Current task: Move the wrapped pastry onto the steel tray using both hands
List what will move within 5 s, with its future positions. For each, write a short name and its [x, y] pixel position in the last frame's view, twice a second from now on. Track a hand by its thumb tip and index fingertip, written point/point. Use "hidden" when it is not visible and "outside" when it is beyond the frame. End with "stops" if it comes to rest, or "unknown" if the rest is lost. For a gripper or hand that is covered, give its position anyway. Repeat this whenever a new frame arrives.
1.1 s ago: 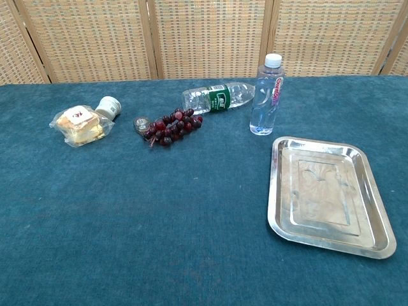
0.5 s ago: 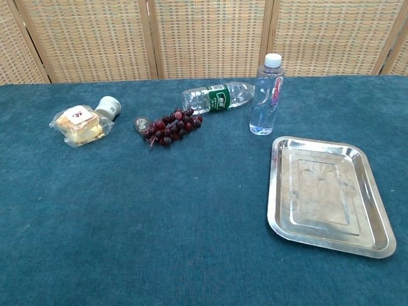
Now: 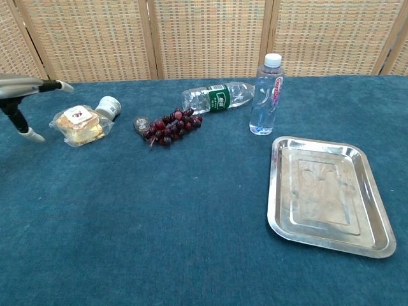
wrapped pastry: [82, 126] [79, 127] [94, 127] [130, 138] [187, 197] [193, 203] [193, 203] [193, 203] [201, 201] [256, 177] [320, 149]
left robot hand: [43, 140]/[72, 89] [67, 138]/[87, 104] [81, 135]/[102, 108] [109, 145]/[141, 113] [148, 178]/[196, 134] [107, 121]/[152, 50] outside outside outside outside outside
right robot hand: outside outside outside outside outside outside [291, 180]/[198, 159] [249, 194]/[158, 197] [239, 195]/[166, 202] [281, 174]/[226, 175] [347, 144]/[291, 140]

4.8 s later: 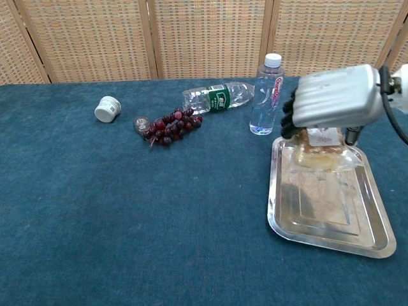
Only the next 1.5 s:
wrapped pastry: [321, 146] [320, 153] [319, 159] [319, 164]

